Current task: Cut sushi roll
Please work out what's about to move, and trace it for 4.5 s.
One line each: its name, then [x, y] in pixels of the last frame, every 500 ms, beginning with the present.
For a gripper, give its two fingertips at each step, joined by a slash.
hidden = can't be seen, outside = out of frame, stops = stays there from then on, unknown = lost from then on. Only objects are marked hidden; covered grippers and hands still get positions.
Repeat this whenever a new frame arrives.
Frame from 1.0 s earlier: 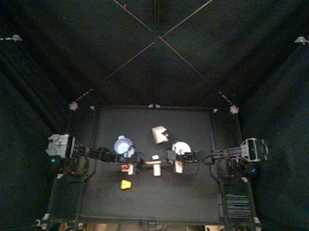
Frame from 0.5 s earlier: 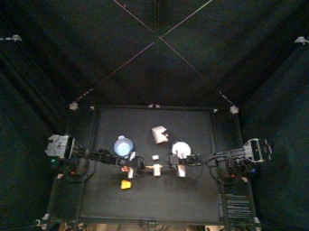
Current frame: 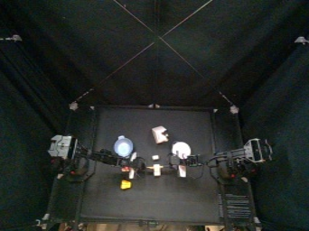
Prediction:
robot's left gripper: [148, 171]/[148, 172] [149, 171]/[148, 172] [148, 171]/[148, 172] [148, 171]/[148, 172] [148, 171]/[148, 171] [148, 171]/[148, 172] [148, 171]/[148, 172] [148, 172]/[148, 172] [148, 172]/[148, 172] [148, 177]/[147, 178]
robot's right gripper: [168, 166]/[168, 164] [168, 166]/[168, 164] [168, 166]/[168, 164] [168, 165]/[168, 163] [167, 165]/[167, 163] [168, 165]/[168, 163] [168, 166]/[168, 164] [168, 167]/[168, 164] [168, 168]/[168, 166] [168, 173]/[168, 171]

